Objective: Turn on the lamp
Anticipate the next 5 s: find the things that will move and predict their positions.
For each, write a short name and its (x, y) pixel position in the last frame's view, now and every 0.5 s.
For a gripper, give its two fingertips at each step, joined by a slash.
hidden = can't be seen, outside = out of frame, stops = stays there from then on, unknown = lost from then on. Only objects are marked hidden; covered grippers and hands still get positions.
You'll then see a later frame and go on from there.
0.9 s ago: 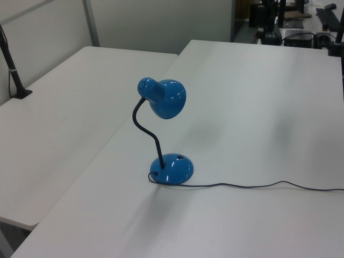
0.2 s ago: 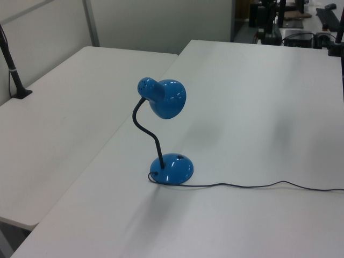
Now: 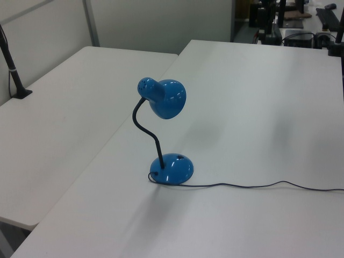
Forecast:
gripper: (268, 35)/(262, 41) (241, 60)/(241, 60) (210, 101)/(210, 101) (190, 131)/(190, 131) (185, 150)/(185, 150) (182, 154)/(182, 154) (179, 155)/(179, 155) (179, 156)/(179, 156) (178, 157)/(178, 157) (178, 157)/(178, 157) (172, 155)/(172, 155)

